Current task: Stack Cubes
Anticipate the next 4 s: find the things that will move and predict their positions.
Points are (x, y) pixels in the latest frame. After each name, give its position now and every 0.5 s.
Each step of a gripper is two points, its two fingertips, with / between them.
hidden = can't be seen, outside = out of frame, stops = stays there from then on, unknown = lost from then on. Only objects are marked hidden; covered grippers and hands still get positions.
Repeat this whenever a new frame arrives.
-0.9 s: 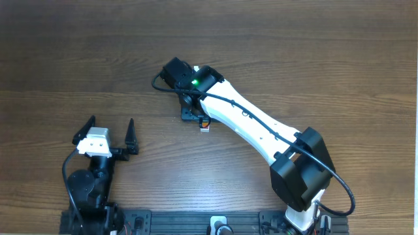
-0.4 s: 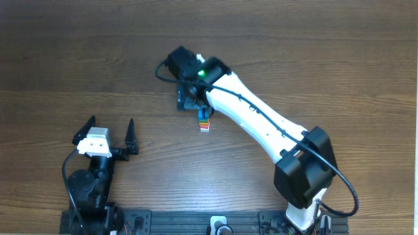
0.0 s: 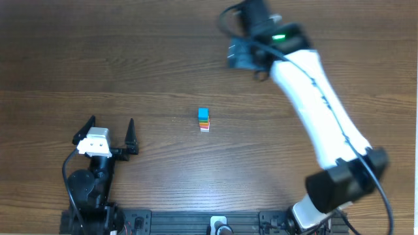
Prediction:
robot's right gripper: (236, 57)/(270, 62) (299, 75)/(337, 82) (295, 113)/(332, 117) (282, 123)/(316, 124) (276, 124)/(310, 121) stops

